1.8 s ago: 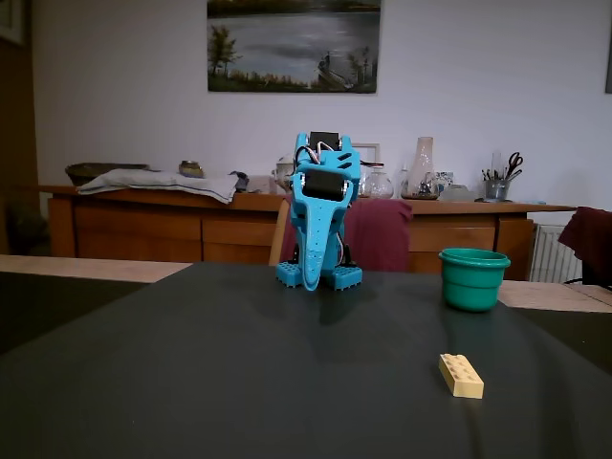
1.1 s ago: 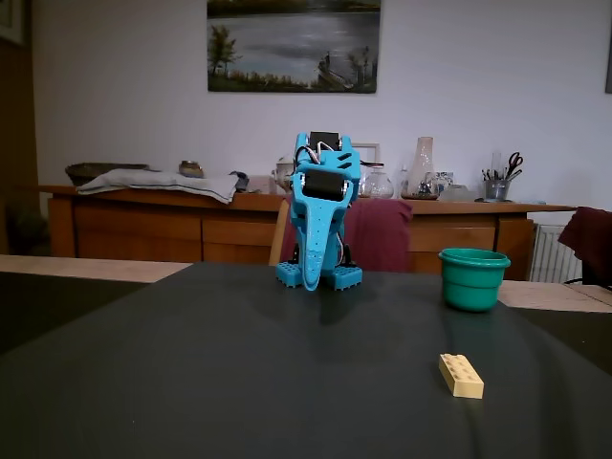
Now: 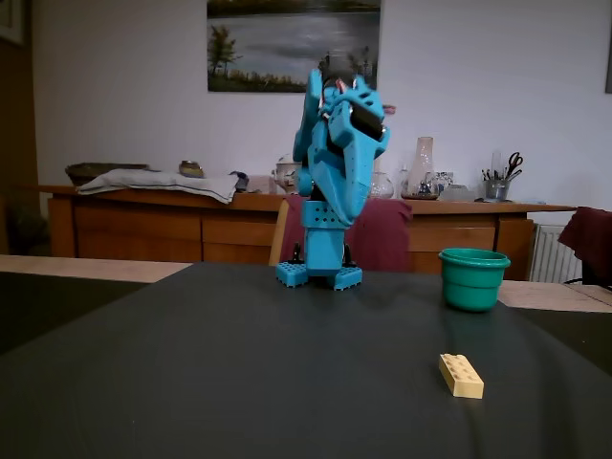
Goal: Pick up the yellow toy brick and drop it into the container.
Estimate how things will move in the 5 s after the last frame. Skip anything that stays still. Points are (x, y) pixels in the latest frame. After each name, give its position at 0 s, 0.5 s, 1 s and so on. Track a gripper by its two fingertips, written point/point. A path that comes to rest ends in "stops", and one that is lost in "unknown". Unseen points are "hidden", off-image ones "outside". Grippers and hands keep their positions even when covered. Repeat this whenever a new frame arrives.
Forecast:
yellow toy brick: (461, 376) (461, 376) (461, 376) (461, 376) (461, 376) (461, 376) (461, 376) (461, 376) (460, 368) (491, 263) (491, 239)
gripper: (355, 218)/(355, 218) (392, 232)/(392, 232) (461, 265)/(461, 265) (465, 300)/(465, 300) (448, 310)/(536, 312) (440, 324)/(527, 327) (435, 372)/(520, 379) (445, 382)/(532, 387) (445, 382)/(459, 383) (482, 266)/(493, 266) (512, 209)/(519, 208)

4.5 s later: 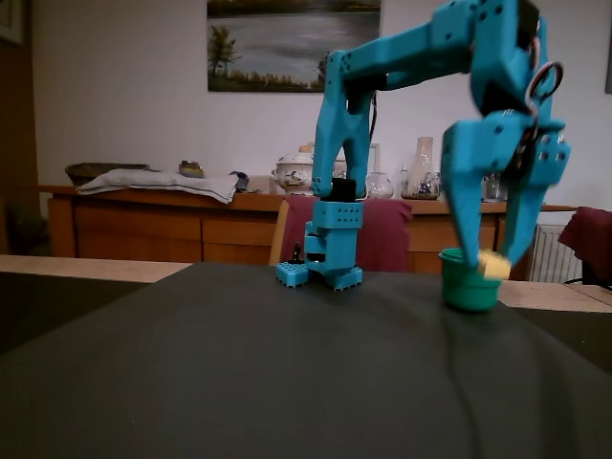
yellow toy brick: (491, 265) (491, 241) (491, 216) (491, 207) hidden hidden hidden hidden hidden hidden hidden
gripper: (479, 279)/(491, 280) (511, 211)/(519, 210) (485, 210)/(492, 210) (480, 211)/(487, 210) (480, 211)/(488, 210) (480, 211)/(489, 211) (483, 203)/(484, 203) (369, 47)/(370, 46) (309, 65)/(309, 65) (298, 165)/(298, 165) (289, 267)/(289, 267)

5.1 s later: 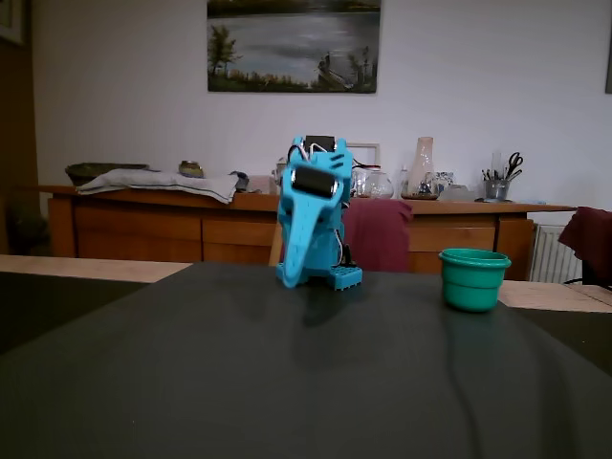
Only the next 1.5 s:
gripper: (289, 280)/(289, 280) (289, 279)/(289, 279) (308, 280)/(308, 280) (325, 281)/(325, 280)

